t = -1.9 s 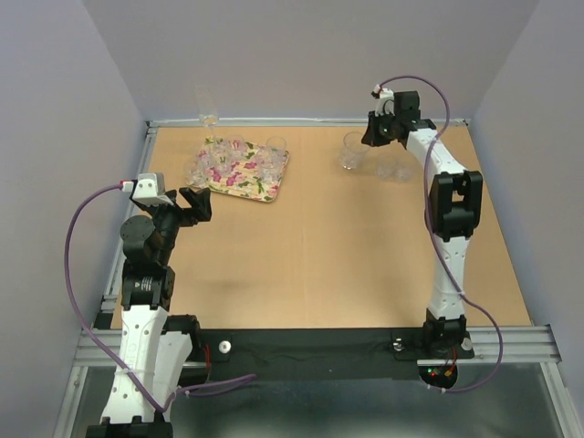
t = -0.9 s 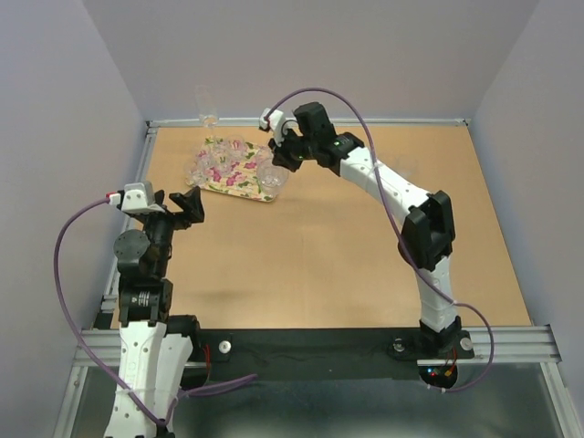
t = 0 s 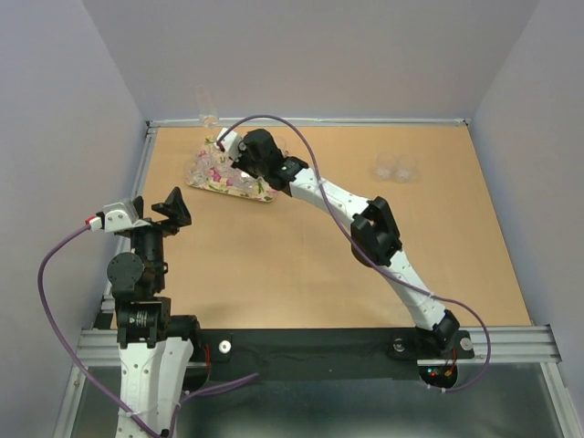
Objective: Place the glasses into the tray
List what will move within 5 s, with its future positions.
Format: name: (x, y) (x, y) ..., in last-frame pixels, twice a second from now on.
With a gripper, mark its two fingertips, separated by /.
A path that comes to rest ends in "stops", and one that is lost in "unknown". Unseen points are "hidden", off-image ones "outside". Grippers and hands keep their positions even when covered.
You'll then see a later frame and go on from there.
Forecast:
robot's left gripper: (141, 195)/(176, 186) (141, 195)/(176, 186) (141, 195)/(176, 186) (141, 195)/(176, 186) (147, 193)/(181, 186) (164, 188)/(198, 185) (176, 189)/(208, 189) (191, 187)/(221, 191) (222, 192)/(247, 201) (267, 195)/(290, 204) (336, 166)/(362, 172)
robot's right gripper: (245, 160)/(245, 160) (244, 159)/(244, 157) (241, 154)/(245, 148) (241, 151)/(245, 145) (244, 123)/(249, 117) (305, 148)/(311, 142) (370, 164)/(377, 159) (400, 174)/(408, 171) (395, 174)/(412, 168) (396, 172)/(414, 166) (403, 169)/(422, 162)

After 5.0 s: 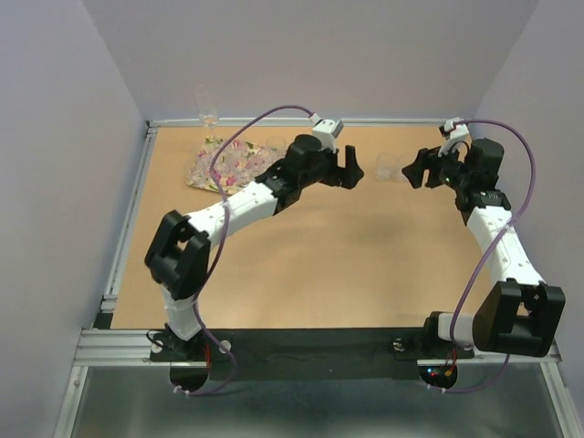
small clear glass: (405, 169) (405, 169) (405, 169) (405, 169) (405, 169) (405, 169) (404, 170) (413, 177) (381, 195) (346, 213) (328, 211)
robot's left gripper: (337, 165)/(362, 172) (352, 152)/(376, 153) (358, 151)/(379, 152) (336, 136)/(359, 142) (293, 159)/(319, 169) (267, 186)/(292, 194) (260, 197)/(288, 204) (268, 214)/(293, 219) (278, 220)/(301, 221) (288, 227)/(309, 222) (297, 221)/(317, 215)
robot's right gripper: (403, 169)/(422, 162) (417, 166)/(438, 162) (414, 170)/(433, 167) (418, 160)/(431, 163) (422, 151)/(429, 153) (414, 159)/(421, 161) (415, 168)/(416, 168) (423, 170)/(424, 170) (387, 188)/(388, 187) (354, 203)/(354, 202) (335, 200)/(335, 199)

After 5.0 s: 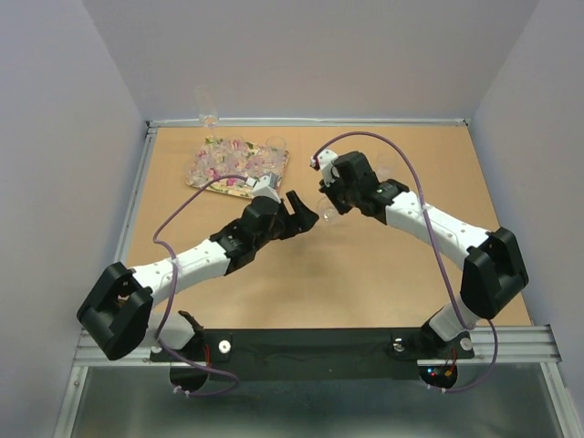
small clear glass: (328, 211) (327, 214) (325, 215) (318, 216) (300, 219) (254, 199) (228, 188) (223, 181) (220, 177) stops
robot's left gripper: (297, 221)/(317, 215) (304, 212)/(321, 207) (312, 208)/(315, 208) (311, 212)/(311, 212) (291, 216)/(291, 216) (243, 198)/(243, 198) (215, 191)/(215, 191) (211, 179)/(211, 179) (211, 177)/(211, 177) (210, 178)/(210, 178) (207, 180)/(216, 175)
robot's right gripper: (335, 200)/(335, 199) (331, 203)/(332, 202) (327, 204)/(327, 204) (321, 208)/(325, 204) (325, 201)/(342, 182) (368, 198)/(388, 184) (370, 204)/(390, 190) (371, 202)/(392, 188) stops

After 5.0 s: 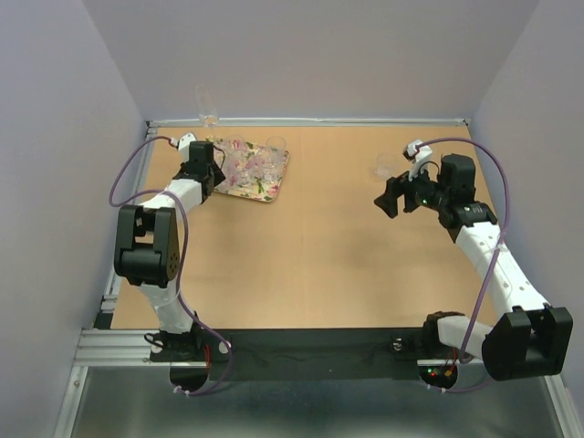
robot's left gripper: (207, 180)/(216, 175) (185, 158)/(205, 149) (181, 187)/(208, 182) (181, 189)/(209, 186) stops
robot's right gripper: (374, 200)/(395, 186) (377, 199)/(398, 185) (378, 202)/(399, 188) (376, 204)/(396, 193) (375, 186)/(396, 174) (375, 168)/(394, 157) (371, 171)/(384, 162) (376, 170)/(384, 163) (378, 170)/(380, 167) (378, 170)/(378, 170) (357, 183)/(357, 183)

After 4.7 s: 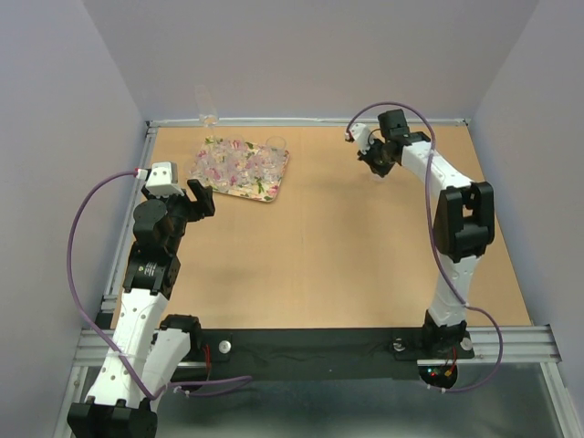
small clear glass: (380, 170) hidden hidden hidden hidden hidden hidden hidden hidden hidden (266, 186)
robot's left gripper: (181, 189)/(210, 186) (180, 189)/(208, 186) (165, 189)/(194, 184) (151, 192)/(181, 183) (139, 195)/(169, 183) stops
robot's right gripper: (373, 172)/(373, 172) (345, 197)/(345, 197) (314, 225)/(314, 225) (294, 233)/(294, 233) (274, 226)/(274, 226) (258, 205)/(258, 205) (262, 194)/(262, 194) (266, 192)/(265, 191) (265, 193)/(265, 190) (264, 195)/(263, 187) (271, 181)/(271, 156)

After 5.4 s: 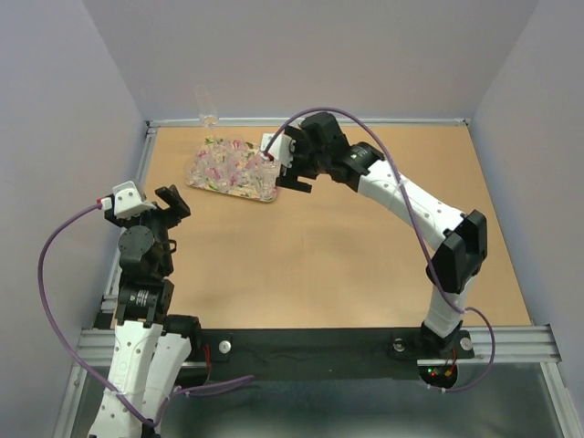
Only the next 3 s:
robot's right gripper: (291, 179)/(297, 147) (357, 165)/(383, 143) (418, 166)/(447, 171) (443, 167)/(469, 179) (450, 164)/(476, 179) (453, 164)/(479, 180) (457, 163)/(484, 179)

